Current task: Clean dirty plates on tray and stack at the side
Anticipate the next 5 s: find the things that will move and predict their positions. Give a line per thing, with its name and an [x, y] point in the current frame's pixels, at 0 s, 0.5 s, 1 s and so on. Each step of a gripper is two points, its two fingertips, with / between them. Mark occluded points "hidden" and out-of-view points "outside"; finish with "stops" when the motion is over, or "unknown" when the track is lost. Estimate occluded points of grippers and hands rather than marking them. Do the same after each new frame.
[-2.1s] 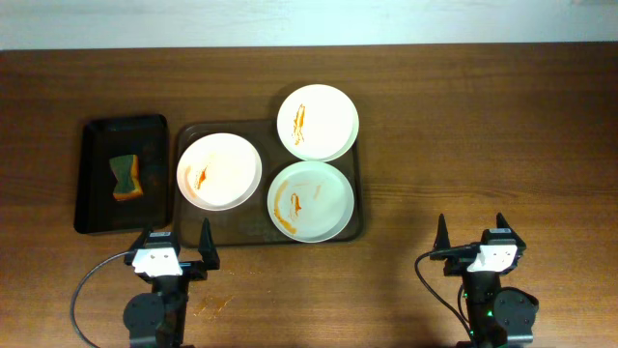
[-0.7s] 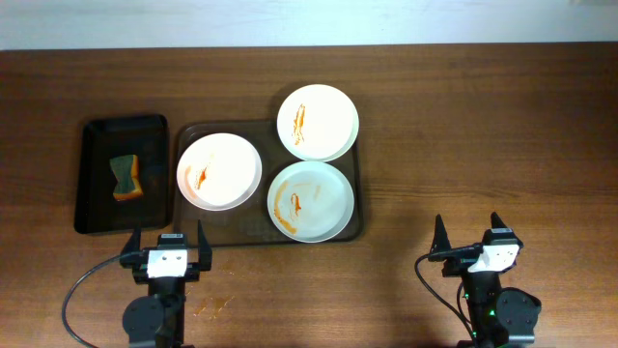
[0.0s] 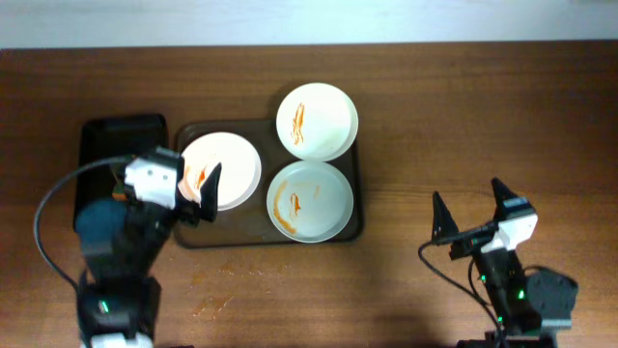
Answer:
pinkish white plate: [219, 171] [219, 171] [220, 176] [222, 185] [225, 181] [226, 177] [229, 170] [232, 161] [229, 168] stops
green and yellow sponge: [126, 177] [126, 177] [126, 177] [126, 177] [129, 180] [169, 180] [208, 176] [219, 162] [230, 164] [220, 162] [210, 160]
robot's left gripper: [159, 151]/[215, 167] [187, 150]/[229, 151] [85, 158]/[133, 134] [116, 172]/[143, 158] [129, 182]/[136, 180] [204, 149]/[204, 149] [204, 180]/[204, 180] [207, 170]/[207, 170] [226, 168]/[226, 168] [218, 182]/[218, 182] [220, 199]/[220, 199]
robot's right gripper: [438, 193]/[492, 180] [375, 128]/[409, 120] [244, 158]/[265, 153] [260, 173]/[261, 172] [264, 169]/[264, 169] [270, 157]/[270, 157] [266, 161]/[266, 160] [269, 159]/[270, 159] [269, 162]/[269, 162] stops

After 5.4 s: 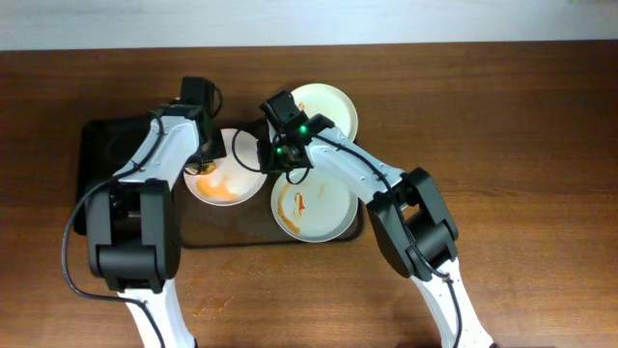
pinkish white plate: [225, 167] [226, 170] [227, 173] [237, 169] [249, 137] [261, 134] [395, 137] [428, 158] [428, 167] stops
pale blue plate: [315, 201] [315, 201] [315, 201] [315, 201] [315, 201] [315, 201] [315, 201] [315, 201] [315, 201] [315, 201] [262, 195]
green and yellow sponge: [203, 159] [206, 157] [210, 156] [200, 115] [188, 111] [186, 110] [188, 116] [197, 118] stops
robot's left gripper: [202, 158]/[202, 158] [189, 190]/[189, 190] [213, 159]/[213, 159] [198, 120]/[198, 120] [184, 118]/[184, 118] [184, 118]/[184, 118] [184, 120]/[184, 120] [202, 120]/[202, 120] stops
robot's right gripper: [266, 165]/[266, 165] [263, 168]/[263, 168] [266, 164]/[270, 164] [275, 159]/[276, 159] [271, 126]/[272, 126] [274, 120]/[274, 120] [440, 122]/[440, 122] [458, 173]/[486, 182] [361, 180]/[375, 182] [348, 208]/[358, 211] [304, 193]/[304, 193]

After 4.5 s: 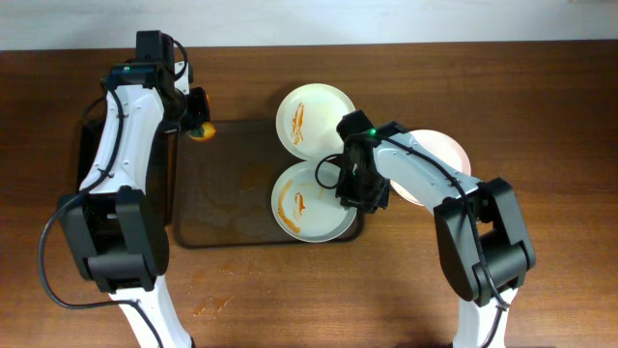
pale blue plate: [315, 201] [262, 195] [250, 200] [249, 192] [248, 183] [247, 178] [242, 187] [246, 180] [247, 179] [255, 184] [286, 159]
green and yellow sponge: [201, 120] [201, 120] [202, 125] [212, 146] [222, 168] [256, 169] [237, 181] [240, 177] [229, 180] [217, 153] [206, 142]
robot's left gripper: [201, 122]/[201, 122] [201, 121]/[201, 121] [201, 127]/[201, 127] [216, 155]/[216, 155] [249, 181]/[249, 181] [258, 171]/[258, 171] [251, 201]/[251, 201] [217, 203]/[217, 203] [229, 184]/[229, 184] [229, 142]/[229, 142] [204, 145]/[204, 145]
robot's right gripper: [348, 208]/[358, 211] [304, 193]/[304, 193] [288, 203]/[296, 203] [287, 186]/[287, 186] [290, 182]/[291, 182] [288, 186]/[288, 186] [283, 189]/[284, 189] [281, 190]/[282, 190] [287, 185]/[287, 185] [285, 190]/[285, 190] [328, 154]/[328, 154]

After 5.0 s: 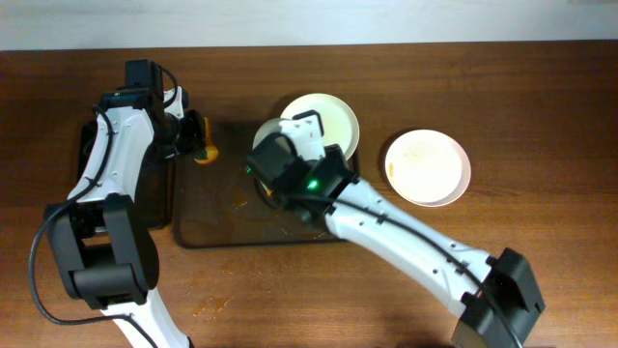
pale blue plate: [286, 159] [287, 135] [432, 138] [429, 162] stops
cream plate: [318, 132] [318, 132] [318, 132] [318, 132] [299, 151] [275, 174] [266, 171] [262, 167] [262, 159] [262, 162] [260, 167]
green and yellow sponge: [206, 142] [206, 142] [203, 142] [203, 140] [203, 139] [203, 139] [203, 139] [231, 157] [246, 158] [263, 152] [270, 164]
robot's left gripper: [204, 145]/[204, 145] [203, 145]/[203, 145] [201, 145]/[201, 145] [201, 142]/[201, 142] [201, 142]/[201, 142] [201, 142]/[201, 142] [201, 142]/[201, 142] [239, 148]/[239, 148] [261, 181]/[261, 181] [275, 168]/[275, 168] [260, 184]/[260, 184]
robot's right gripper: [328, 154]/[328, 154] [316, 144]/[316, 144] [477, 148]/[477, 148] [368, 115]/[390, 122] [332, 172]/[332, 172] [291, 163]/[310, 153] [303, 171]/[309, 172] [302, 168]/[302, 168] stops

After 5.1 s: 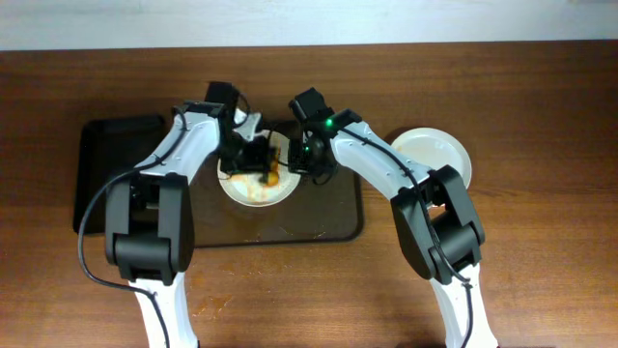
cream plate: [259, 168] [268, 164] [292, 150] [311, 152] [337, 159] [345, 159] [322, 173] [313, 178] [302, 176] [379, 157] [432, 158]
green and yellow sponge: [270, 167] [224, 142] [216, 128] [211, 120] [211, 120] [211, 120] [211, 120] [211, 120] [211, 120] [211, 120] [158, 137]
robot's left gripper: [270, 172]/[270, 172] [219, 118]/[219, 118] [211, 119]/[211, 119] [211, 119]/[211, 119] [211, 119]/[211, 119] [211, 118]/[211, 118] [211, 118]/[211, 118] [211, 118]/[211, 118] [211, 118]/[211, 118] [211, 118]/[211, 118] [158, 138]/[158, 138]
robot's right gripper: [300, 169]/[300, 169] [312, 173]/[312, 173] [324, 137]/[325, 137] [363, 137]/[363, 137] [394, 132]/[416, 138] [352, 146]/[372, 152] [286, 185]/[306, 186] [323, 156]/[347, 158] [331, 178]/[346, 179] [406, 142]/[406, 142] [448, 163]/[475, 175]

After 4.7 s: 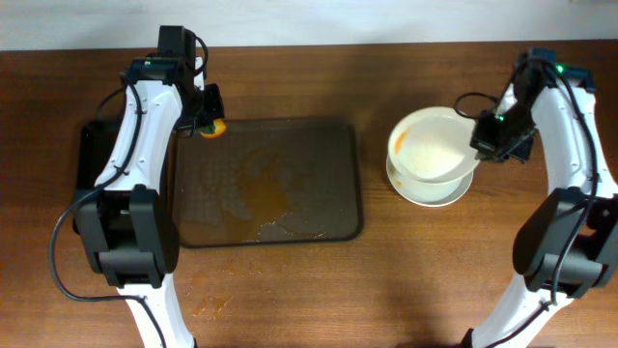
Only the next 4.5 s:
cream plate: [435, 145] [431, 166] stops
green and yellow sponge: [211, 120] [123, 149] [133, 167] [135, 171] [135, 171] [135, 171] hidden hidden hidden [135, 171]
robot's left gripper: [211, 118]/[211, 118] [120, 148]/[122, 147] [108, 108]/[159, 90] [114, 107]/[164, 89] [114, 107]/[164, 89] [114, 107]/[164, 89] [115, 143]/[170, 134] [143, 218]/[197, 216] [153, 220]/[208, 224] [153, 220]/[208, 224]
robot's right gripper: [478, 159]/[479, 159] [418, 151]/[447, 159] [445, 113]/[497, 121] [504, 109]/[575, 114] [439, 211]/[490, 208] [435, 216]/[484, 214] stops

